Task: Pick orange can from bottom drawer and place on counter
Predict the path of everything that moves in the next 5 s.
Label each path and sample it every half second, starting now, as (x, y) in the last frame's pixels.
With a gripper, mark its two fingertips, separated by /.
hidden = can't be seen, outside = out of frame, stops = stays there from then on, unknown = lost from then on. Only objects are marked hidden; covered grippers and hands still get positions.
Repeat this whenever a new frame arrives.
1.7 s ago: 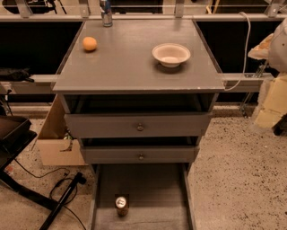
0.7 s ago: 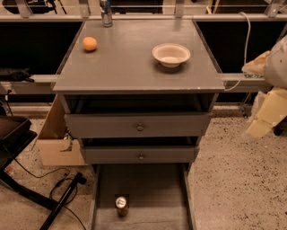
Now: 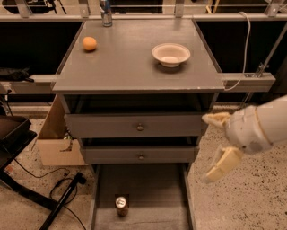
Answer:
robot gripper: (202, 118)/(203, 181) (181, 137)/(178, 192) (172, 145)/(168, 197) (170, 148)/(168, 198) (167, 154)/(165, 200) (163, 160)/(162, 203) (160, 166)/(158, 206) (153, 168)/(153, 207) (141, 174)/(143, 212) (133, 177)/(136, 215) (126, 180)/(128, 217)

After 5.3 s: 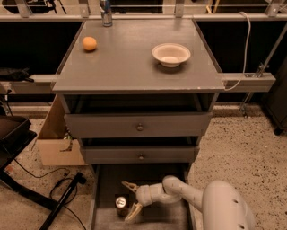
orange can: (122, 206) (122, 207) (124, 206) (126, 205) (128, 203) (132, 194) (136, 185) (136, 177) (139, 163) (145, 135) (148, 112)
robot gripper: (122, 182)/(125, 221) (117, 193)/(119, 215) (116, 196)/(118, 212) (118, 194)/(120, 209) (120, 193)/(121, 206) (123, 181)/(125, 196) (126, 170)/(128, 186) (125, 160)/(126, 175) (128, 145)/(129, 160) (135, 115)/(135, 130) (140, 89)/(138, 103)

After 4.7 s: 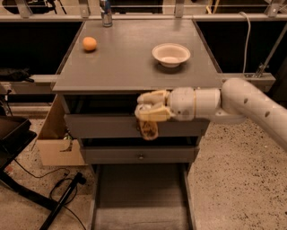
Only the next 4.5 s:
orange can: (147, 122) (148, 107) (139, 80) (125, 52) (111, 37) (106, 48) (104, 52) (104, 52) (104, 51) (105, 50)
robot gripper: (138, 100)/(137, 115) (141, 84)/(139, 98) (133, 55)/(130, 68) (121, 26)/(116, 38) (108, 10)/(103, 20) (103, 25)/(98, 31) (101, 30)/(96, 35) (100, 30)/(95, 35) (105, 28)/(96, 37) (112, 26)/(97, 39)

